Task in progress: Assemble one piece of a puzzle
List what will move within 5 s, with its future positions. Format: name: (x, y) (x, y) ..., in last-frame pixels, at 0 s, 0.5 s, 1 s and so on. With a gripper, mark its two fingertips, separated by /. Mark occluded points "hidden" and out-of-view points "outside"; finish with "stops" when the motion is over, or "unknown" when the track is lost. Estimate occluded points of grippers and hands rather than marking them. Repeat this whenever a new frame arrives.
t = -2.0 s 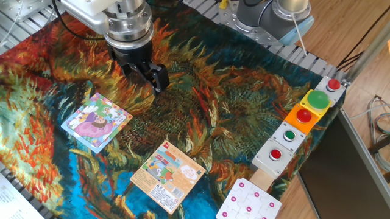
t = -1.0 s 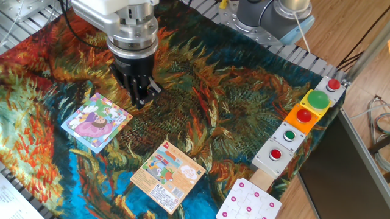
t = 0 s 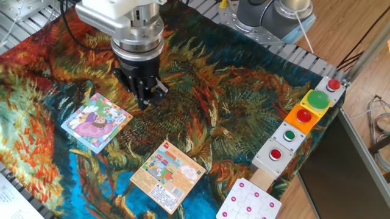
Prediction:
gripper: (144, 105)/(143, 105) (142, 109)/(141, 108) (149, 111)/(148, 110) (152, 111)/(136, 111) (146, 108)/(133, 110) (145, 116)/(133, 119) (145, 128)/(134, 132) (147, 129)/(136, 134) (157, 133)/(142, 142) (158, 133)/(145, 143) (161, 147)/(148, 158)

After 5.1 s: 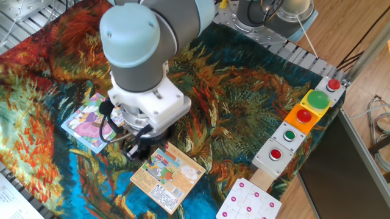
gripper: (162, 149)/(149, 160) (165, 151)/(145, 167) (166, 157)/(146, 175) (167, 162)/(148, 179) (171, 164)/(153, 182) (176, 165)/(159, 183) (177, 163)/(161, 180) (174, 165)/(159, 181) (173, 165)/(158, 181) stops

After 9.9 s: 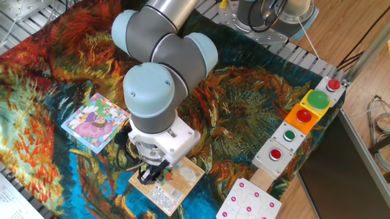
green and orange puzzle piece: (166, 176) (166, 175) (166, 175) (164, 170) (158, 164) (145, 153) (136, 148) (122, 136) (118, 131) (117, 127) (115, 121)
gripper: (166, 171)/(161, 176) (162, 171)/(162, 171) (163, 167)/(162, 168) (162, 168)/(162, 169) (153, 160)/(152, 160) (143, 151)/(143, 152) (128, 143)/(127, 143) (119, 134)/(118, 134) (114, 129)/(114, 129) (116, 127)/(115, 128) (113, 119)/(113, 119)

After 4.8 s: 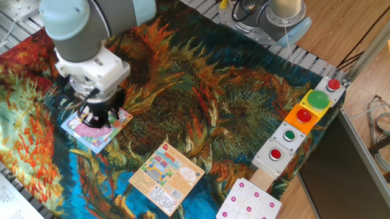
green and orange puzzle piece: (115, 122) (115, 120) (112, 115) stops
gripper: (112, 122)/(112, 122) (115, 119)/(115, 120) (109, 115)/(109, 116) (109, 113)/(109, 113) (108, 111)/(108, 111) (109, 110)/(109, 110) stops

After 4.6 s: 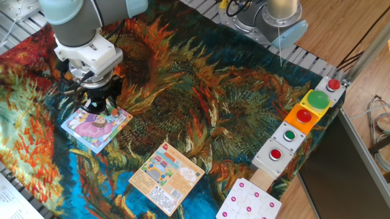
gripper: (112, 109)/(110, 111) (111, 110)/(110, 112) (112, 110)/(110, 112) (110, 109)/(108, 111) (104, 112)/(104, 112) (102, 112)/(101, 113) (100, 118)/(100, 119) (102, 121)/(102, 122) stops

